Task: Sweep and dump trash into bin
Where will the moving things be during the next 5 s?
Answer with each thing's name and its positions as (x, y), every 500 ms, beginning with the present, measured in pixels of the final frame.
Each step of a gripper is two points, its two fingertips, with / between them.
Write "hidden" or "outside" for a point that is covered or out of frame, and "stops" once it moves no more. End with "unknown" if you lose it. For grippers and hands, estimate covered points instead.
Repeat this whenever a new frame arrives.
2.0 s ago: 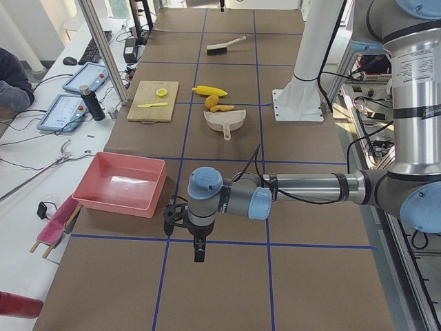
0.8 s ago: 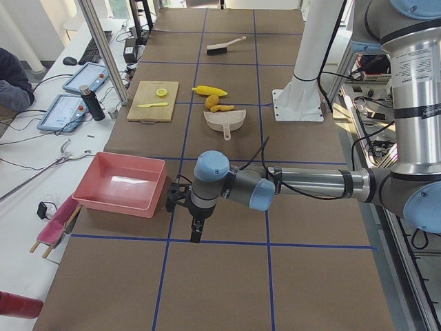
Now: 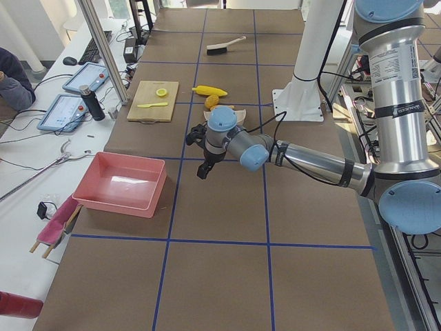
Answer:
beige hand brush with black bristles: (223, 47) (223, 47) (223, 47) (223, 47) (223, 47) (222, 45) (219, 43) (211, 43) (208, 47) (210, 55) (209, 61)
robot's left gripper: (204, 176)/(218, 161) (218, 148)/(236, 139) (222, 134)/(239, 129) (223, 130)/(240, 127) (220, 134)/(237, 132) (220, 137)/(237, 135) (220, 135)/(236, 134) (220, 135)/(236, 134) (220, 137)/(235, 136) (221, 137)/(232, 137) (223, 137)/(230, 137)
robot's right gripper: (225, 10)/(225, 5) (224, 15)/(223, 10) (231, 36)/(228, 29) (239, 42)/(235, 37) (241, 47)/(236, 41) (240, 48)/(237, 45) (235, 42)/(234, 40) (228, 39)/(227, 37) (226, 51)/(225, 49) (229, 58)/(228, 55) (229, 59)/(229, 56)

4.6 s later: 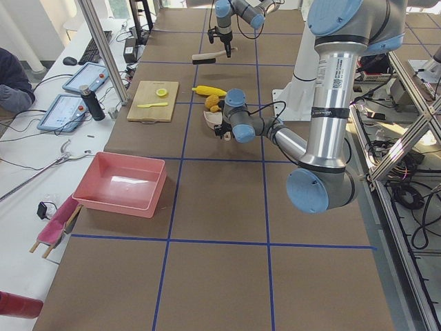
beige hand brush with black bristles: (210, 57) (209, 63) (208, 69) (207, 76) (211, 86) (215, 96) (216, 99) (216, 98) (213, 89) (211, 81) (213, 78)
yellow corn cob: (209, 91) (209, 91) (209, 91) (210, 92) (212, 98) (214, 104) (213, 108) (213, 109) (216, 103) (218, 96) (219, 93)
orange-brown toy potato: (212, 101) (212, 101) (212, 101) (212, 102) (212, 106) (213, 110) (213, 114) stops
robot's right gripper: (229, 59)/(229, 56) (229, 60)/(229, 56) (226, 67)/(226, 63) (227, 79)/(226, 75) (229, 90)/(228, 86) (236, 98)/(235, 95) (239, 103)/(238, 100) (239, 105)/(239, 103) (235, 96)/(235, 94) (232, 83)/(231, 80) (230, 74)/(230, 70)

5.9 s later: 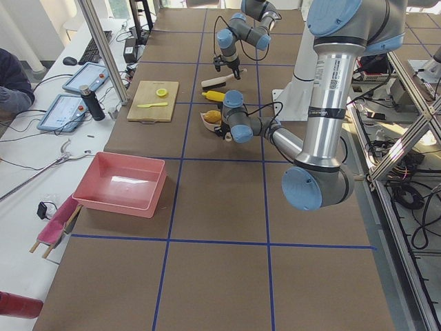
beige hand brush with black bristles: (219, 82) (220, 94) (219, 100) (218, 104) (215, 100) (211, 95) (207, 90) (206, 71) (212, 53) (222, 46) (226, 46)
beige dustpan: (222, 123) (222, 123) (222, 123) (222, 123) (222, 122) (222, 121) (222, 119) (221, 113) (204, 110) (177, 133) (151, 161)
yellow corn cob: (218, 97) (218, 102) (218, 107) (218, 113) (218, 112) (218, 112) (218, 111) (218, 105) (202, 102) (175, 125) (148, 151)
orange-brown toy potato: (213, 117) (213, 117) (214, 118) (214, 119) (215, 119) (216, 118) (216, 117) (216, 111) (203, 109) (180, 136) (156, 164)
robot's left gripper: (226, 138)/(227, 138) (226, 137)/(227, 137) (226, 137)/(227, 137) (226, 137)/(227, 137) (226, 137)/(227, 137) (226, 136)/(227, 136) (227, 133)/(227, 133) (227, 127)/(228, 127) (218, 121)/(218, 121) (198, 145)/(198, 145) (185, 190)/(185, 190)
robot's right gripper: (240, 81)/(239, 78) (240, 96)/(240, 93) (239, 104)/(239, 101) (240, 109)/(240, 107) (244, 112)/(244, 110) (237, 105)/(237, 104) (228, 94)/(228, 93) (225, 76)/(226, 74) (229, 56)/(229, 54) (242, 48)/(242, 46) (245, 48)/(245, 46)

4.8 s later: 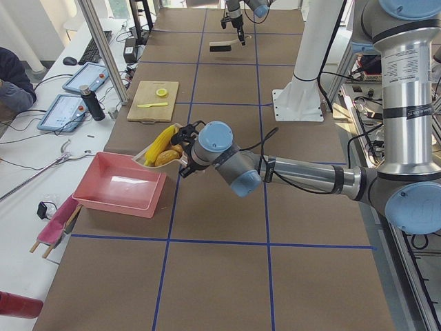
beige dustpan: (161, 153) (141, 169) (121, 184) (120, 195) (142, 200) (148, 200) (141, 196) (131, 187) (130, 168) (141, 137) (172, 124)
yellow corn cob: (160, 144) (136, 159) (113, 174) (101, 182) (102, 182) (104, 183) (108, 184) (109, 182) stops
orange-brown toy potato: (167, 158) (145, 171) (124, 183) (119, 191) (133, 195) hidden hidden hidden (146, 195) stops
tan toy ginger root: (177, 148) (155, 159) (133, 171) (121, 177) hidden hidden hidden hidden (132, 187) stops
robot's left gripper: (191, 169)/(191, 169) (176, 201)/(176, 201) (146, 200)/(146, 199) (149, 186)/(149, 186) (170, 202)/(171, 202) (165, 206)/(166, 205) (152, 199)/(152, 199) (143, 188)/(143, 188) (126, 174)/(127, 174) (139, 153)/(140, 153) (177, 143)/(177, 143)
robot's right gripper: (244, 47)/(244, 45) (246, 50)/(246, 48) (245, 52)/(245, 50) (244, 54)/(244, 47) (237, 49)/(238, 42) (226, 37)/(228, 32) (218, 26)/(221, 21) (218, 14)/(220, 8) (223, 8)/(223, 1) (222, 9)/(222, 4) (220, 11)/(220, 5)

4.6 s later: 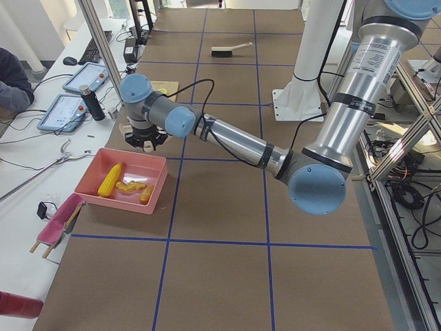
beige dustpan: (143, 130) (180, 122) (194, 121) (204, 121) (214, 120) stops
robot's left gripper: (149, 150)/(149, 150) (182, 142)/(182, 142) (202, 135)/(203, 135) (211, 132)/(212, 132) (215, 130)/(215, 130) (207, 130)/(224, 131) (204, 161)/(223, 156) (211, 224)/(219, 200) (209, 254)/(207, 227) (209, 273)/(206, 245) (206, 275)/(204, 247)

